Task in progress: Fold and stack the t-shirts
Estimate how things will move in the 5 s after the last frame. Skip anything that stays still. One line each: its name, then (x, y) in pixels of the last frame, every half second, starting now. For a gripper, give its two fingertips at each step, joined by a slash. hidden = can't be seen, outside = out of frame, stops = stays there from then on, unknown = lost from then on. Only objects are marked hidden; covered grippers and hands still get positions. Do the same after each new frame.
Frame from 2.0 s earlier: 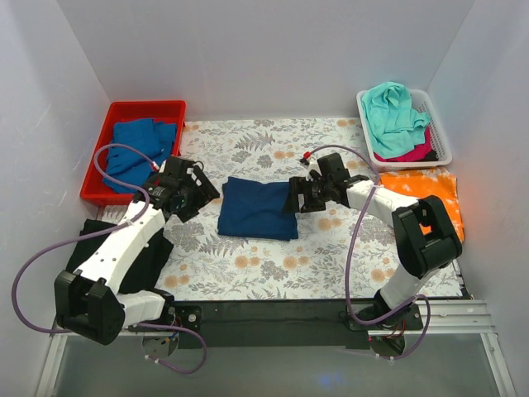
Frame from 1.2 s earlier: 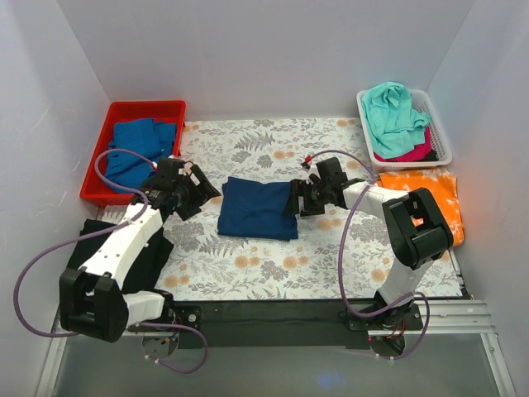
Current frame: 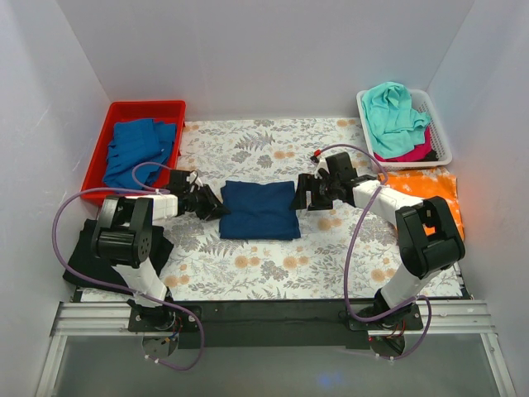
folded navy t-shirt: (260, 211) (254, 211) (227, 225) (196, 237) (165, 229) (154, 227) (142, 225) (136, 223) (137, 226) (133, 228) (124, 232)
robot's left gripper: (228, 214)/(230, 212) (222, 212)/(224, 211) (195, 223)/(197, 222) (167, 245)/(169, 244) (138, 217)/(140, 216) (118, 229)/(120, 227) (99, 224)/(100, 223) (102, 205)/(103, 204) (107, 226)/(109, 224) (82, 228)/(83, 227) (79, 231)/(88, 221)

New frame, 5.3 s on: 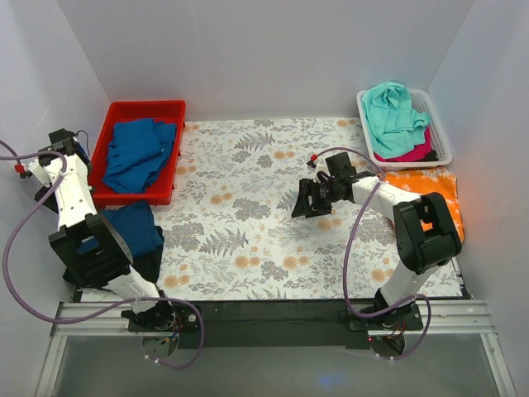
folded navy t-shirt: (119, 233) (119, 233) (119, 233) (119, 233) (117, 233) (115, 235) (118, 240) (122, 244) stops
robot's left gripper: (70, 223)/(81, 209) (144, 216)/(155, 200) (153, 232)/(166, 218) (148, 245)/(162, 232) (148, 252)/(162, 240) (151, 249)/(153, 248) (154, 253)/(155, 252) (150, 276)/(161, 263) (149, 235)/(168, 214) (192, 199)/(218, 188) (232, 192)/(258, 187)
robot's right gripper: (292, 215)/(305, 215) (292, 215)/(305, 215) (294, 219)/(306, 219) (294, 219)/(306, 220) (294, 219)/(306, 219) (294, 219)/(307, 219) (294, 219)/(307, 219) (295, 218)/(307, 219) (297, 217)/(309, 217) (309, 201)/(325, 200) (329, 193)/(348, 192)

